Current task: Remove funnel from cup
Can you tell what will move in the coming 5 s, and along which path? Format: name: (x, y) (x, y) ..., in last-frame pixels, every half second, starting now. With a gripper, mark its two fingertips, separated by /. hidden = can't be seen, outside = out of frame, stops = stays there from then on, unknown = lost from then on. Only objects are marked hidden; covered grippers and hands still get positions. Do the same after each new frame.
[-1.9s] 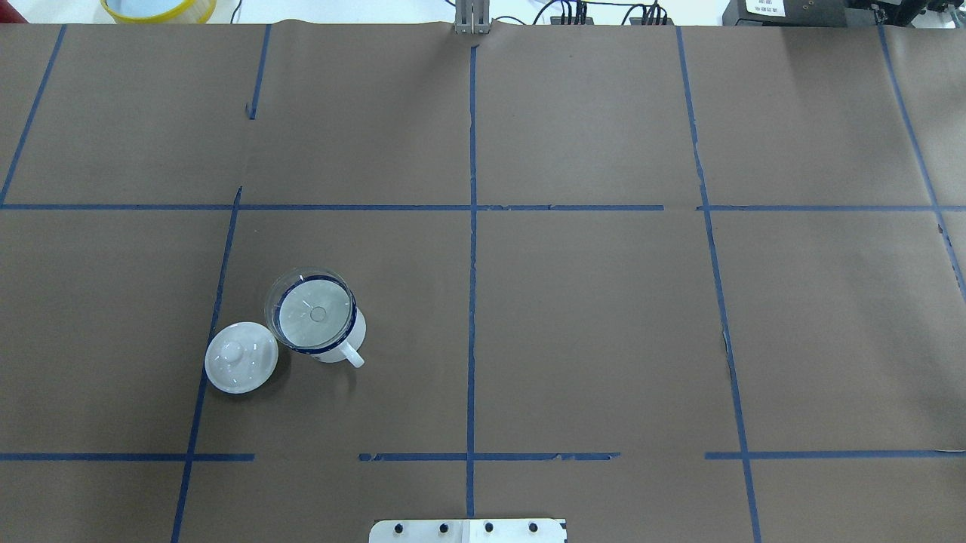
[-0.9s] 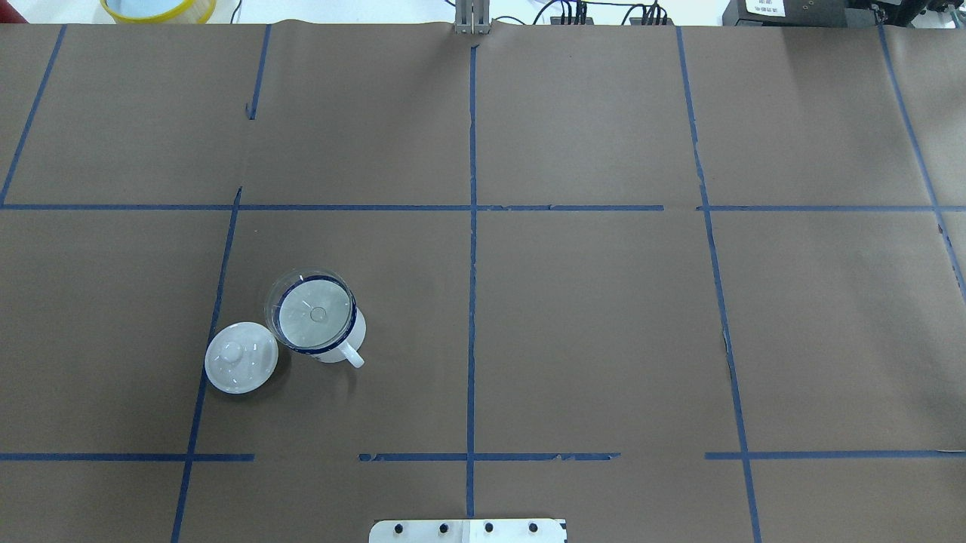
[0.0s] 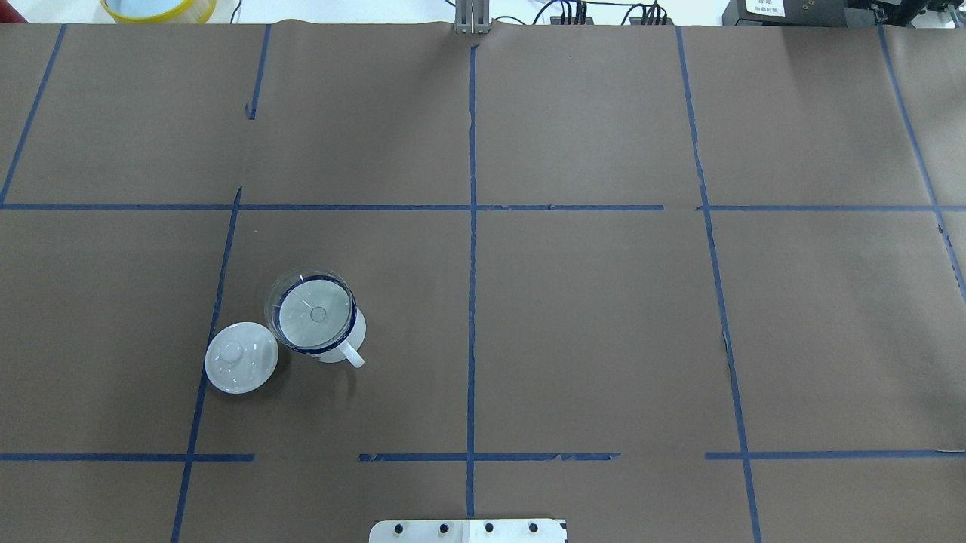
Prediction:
clear glass funnel: (312, 311) (312, 311) (312, 311) (312, 311) (312, 311) (311, 310) (300, 288) (287, 204) (294, 129) (308, 123) (321, 116)
robot's left gripper: outside (122, 130)/(179, 120) (245, 194)/(311, 179) (305, 286)/(369, 271) (324, 311)/(372, 301) (348, 308)/(353, 307) (342, 288)/(345, 287) (321, 185)/(324, 183) (327, 74)/(329, 72) (328, 54)/(329, 51) (326, 80)/(327, 78)

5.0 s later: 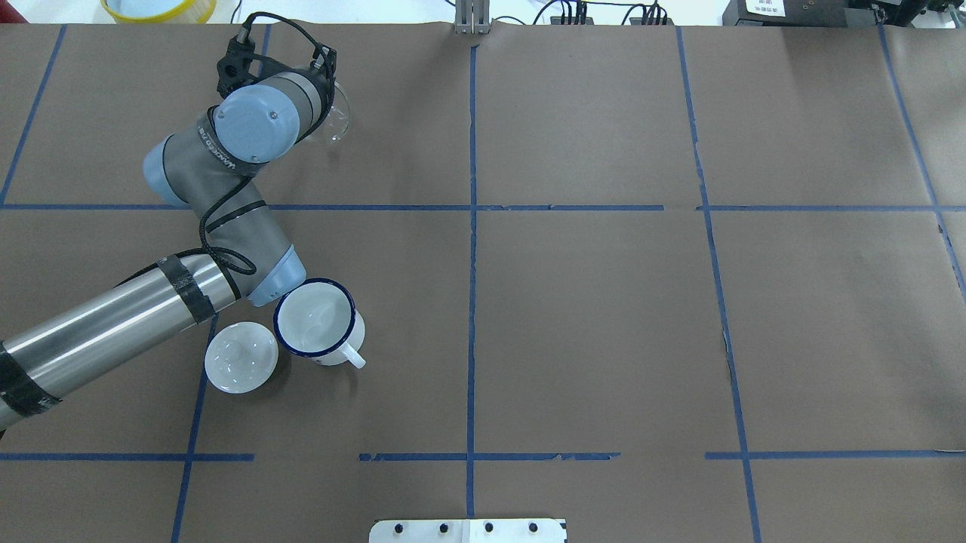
white round lid with knob: (241, 357) (241, 357) (241, 357) (241, 357) (241, 357) (241, 357) (241, 357) (242, 357) (242, 357) (243, 357) (209, 345)
robot's left gripper: (326, 80)/(327, 78) (324, 94)/(327, 87) (312, 102)/(331, 69) (264, 142)/(313, 106) (147, 208)/(218, 195) (156, 306)/(225, 301) (191, 331)/(252, 328) (201, 345)/(257, 344) (206, 350)/(256, 349) (224, 350)/(246, 350) (207, 346)/(230, 345)

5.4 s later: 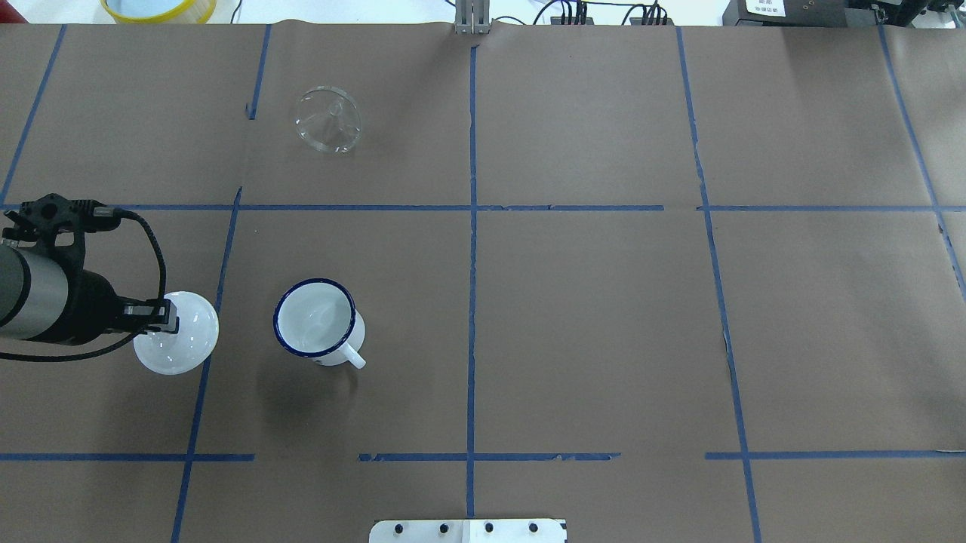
white round lid with knob: (175, 332) (227, 322) (280, 312) (310, 309) (312, 316) stops
robot's left gripper: (152, 327)/(177, 327) (241, 290)/(268, 288) (285, 289)/(310, 286) (291, 297)/(315, 295) (292, 305)/(317, 303) (293, 309)/(318, 307) (292, 309)/(316, 308) (291, 309)/(316, 308) (290, 310)/(316, 308) (271, 306)/(329, 303) (207, 257)/(274, 260)

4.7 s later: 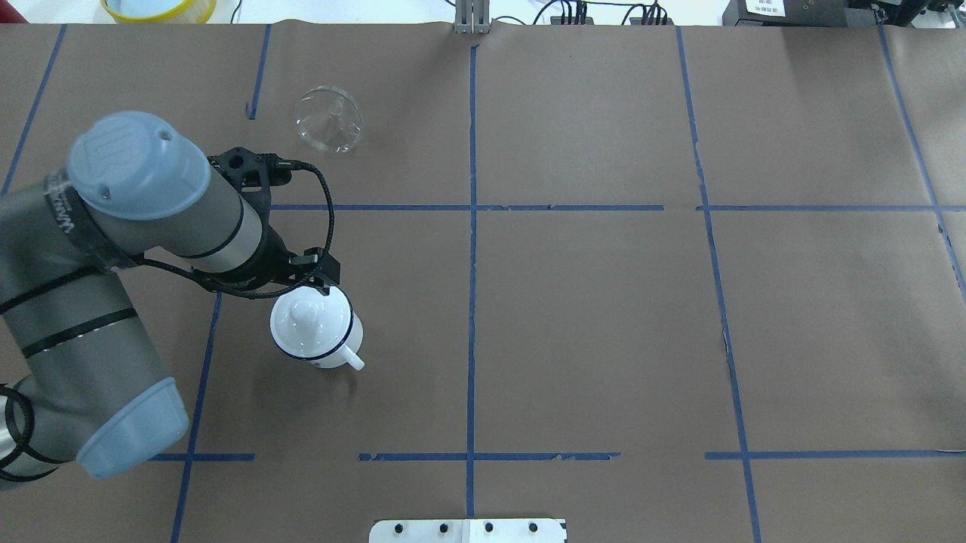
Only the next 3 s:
robot's left gripper: (257, 293)/(324, 290) (132, 225)/(197, 236) outside outside outside outside outside

